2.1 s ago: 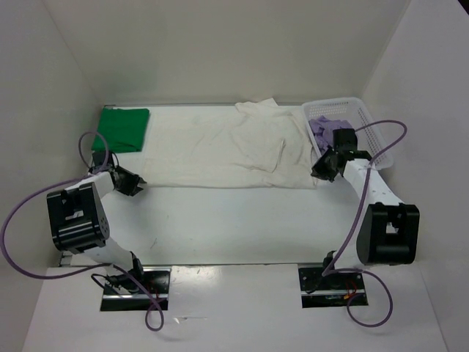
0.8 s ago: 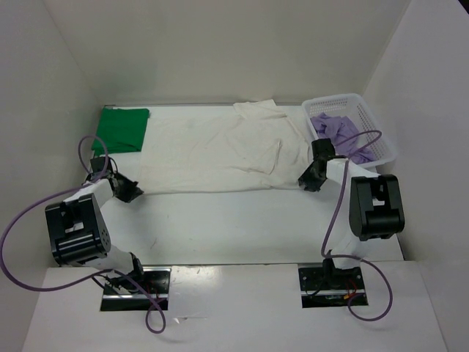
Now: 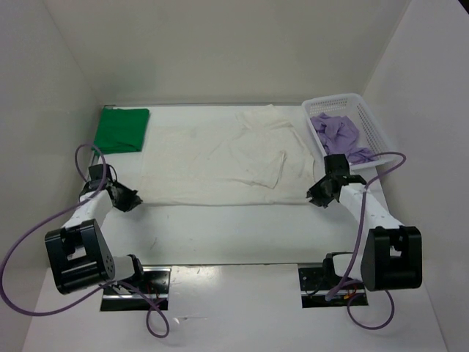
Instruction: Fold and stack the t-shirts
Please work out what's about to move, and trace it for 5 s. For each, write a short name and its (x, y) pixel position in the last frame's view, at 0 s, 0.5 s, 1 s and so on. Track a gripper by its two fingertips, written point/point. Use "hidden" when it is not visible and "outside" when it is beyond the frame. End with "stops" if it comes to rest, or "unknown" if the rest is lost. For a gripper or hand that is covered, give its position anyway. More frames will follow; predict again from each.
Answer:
robot's left gripper: (139, 202)/(140, 200) (146, 183)/(155, 172) (202, 189)/(203, 189) (205, 192)/(206, 192) (205, 193)/(206, 193) (204, 193)/(206, 193) (205, 193)/(206, 192) (205, 193)/(206, 192) (203, 193)/(204, 193) (195, 184)/(198, 183) (199, 188)/(201, 187)
robot's right gripper: (308, 197)/(311, 200) (293, 181)/(293, 181) (274, 185)/(277, 187) (271, 184)/(273, 186) (269, 178)/(269, 178) (265, 166)/(267, 167) (272, 185)/(274, 186) (270, 186)/(270, 186) (258, 164)/(258, 164) (251, 156)/(251, 156) (256, 162)/(256, 162)

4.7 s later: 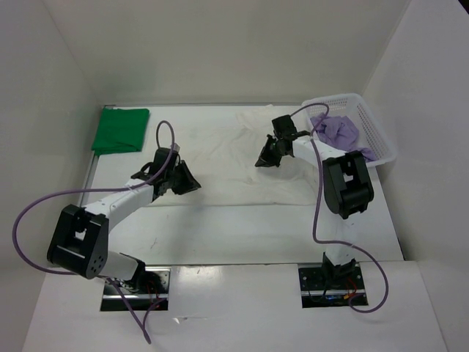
white t-shirt: (228, 162) (228, 162) (228, 162) (228, 162) (228, 162) (228, 162) (228, 162) (228, 162) (228, 162) (225, 173) (223, 192)
robot's left gripper: (197, 187)/(200, 186) (199, 189)/(201, 188) (198, 191)/(201, 190) (198, 191)/(201, 190) (199, 191)/(201, 190) (199, 192)/(201, 191) (199, 191)/(201, 190) (200, 191)/(203, 190) (206, 200)/(210, 198) (203, 221)/(206, 219) (196, 233)/(199, 231)
robot's right gripper: (256, 165)/(256, 165) (255, 161)/(255, 161) (238, 160)/(241, 161) (247, 162)/(251, 163) (242, 164)/(247, 164) (247, 164)/(247, 164) (242, 165)/(242, 165) (239, 163)/(247, 164) (259, 190)/(259, 190) (255, 204)/(255, 204) (258, 219)/(258, 219)

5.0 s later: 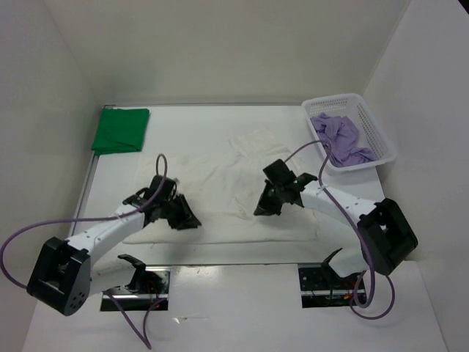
white t-shirt: (223, 194) (223, 194) (223, 194) (223, 194) (223, 194) (223, 193) (223, 192) (223, 192) (223, 192) (221, 198) (221, 209)
robot's left gripper: (197, 226)/(200, 224) (157, 160)/(157, 160) (136, 156)/(141, 152) (136, 156)/(142, 152) (143, 153)/(143, 153) (143, 149)/(143, 149) (144, 144)/(144, 144) (146, 145)/(146, 145) (146, 146)/(146, 146) (140, 158)/(140, 158) (135, 176)/(135, 176)
robot's right gripper: (255, 214)/(255, 214) (248, 168)/(248, 168) (248, 168)/(248, 168) (246, 170)/(246, 170) (241, 150)/(245, 152) (261, 124)/(271, 128) (262, 124)/(272, 126) (266, 127)/(266, 127) (271, 136)/(271, 136) (294, 161)/(294, 161) (306, 178)/(306, 178)

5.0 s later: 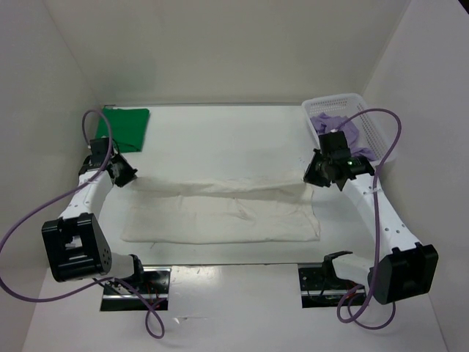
robot's left gripper: (134, 176)/(134, 176) (126, 179)/(128, 177) (151, 171)/(155, 169) (158, 179)/(162, 176) (160, 182)/(164, 179) (160, 180)/(164, 177) (159, 174)/(163, 171) (159, 177)/(163, 174) (159, 178)/(163, 175) (160, 178)/(163, 175) (161, 172)/(165, 170)
robot's right gripper: (306, 180)/(306, 180) (306, 196)/(310, 198) (288, 183)/(288, 183) (260, 184)/(268, 186) (259, 188)/(262, 188) (257, 206)/(257, 206) (248, 213)/(252, 213) (247, 217)/(253, 216) (248, 222)/(255, 221) (253, 223)/(253, 223) (248, 225)/(248, 225)

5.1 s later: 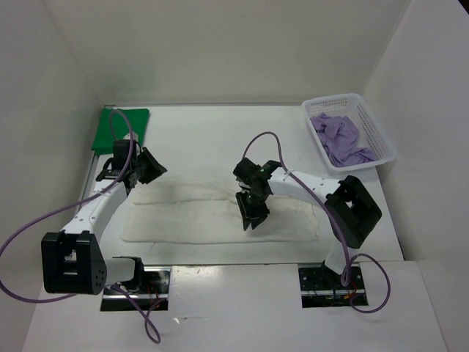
robot's left gripper: (161, 172)/(165, 169) (158, 176)/(159, 176) (162, 189)/(163, 188) (158, 187)/(159, 187) (158, 187)/(159, 187) (157, 186)/(158, 185) (155, 183)/(156, 182) (155, 185)/(157, 184) (155, 194)/(156, 193) (151, 205)/(153, 203) (152, 205)/(157, 199)
robot's right gripper: (245, 229)/(251, 228) (226, 202)/(226, 202) (198, 182)/(198, 182) (195, 188)/(195, 188) (197, 195)/(197, 195) (197, 212)/(197, 212) (182, 206)/(182, 206) (176, 217)/(176, 217) (193, 198)/(193, 198) (220, 190)/(220, 190) (221, 191)/(228, 189)

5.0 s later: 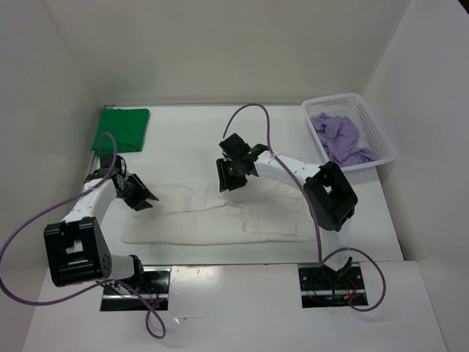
robot's left gripper: (152, 205)/(157, 199) (145, 210)/(153, 201) (130, 219)/(136, 209) (135, 216)/(138, 209) (132, 201)/(132, 201) (129, 208)/(129, 208) (146, 169)/(151, 162) (170, 180)/(176, 173) (161, 193)/(166, 187) (152, 192)/(155, 186) (151, 189)/(155, 181)
robot's right gripper: (221, 191)/(228, 189) (226, 199)/(236, 196) (229, 201)/(238, 198) (229, 200)/(238, 198) (244, 200)/(252, 199) (265, 189)/(272, 189) (302, 171)/(306, 173) (299, 174)/(307, 180) (297, 178)/(301, 181) (303, 179)/(303, 179) (298, 169)/(306, 176)

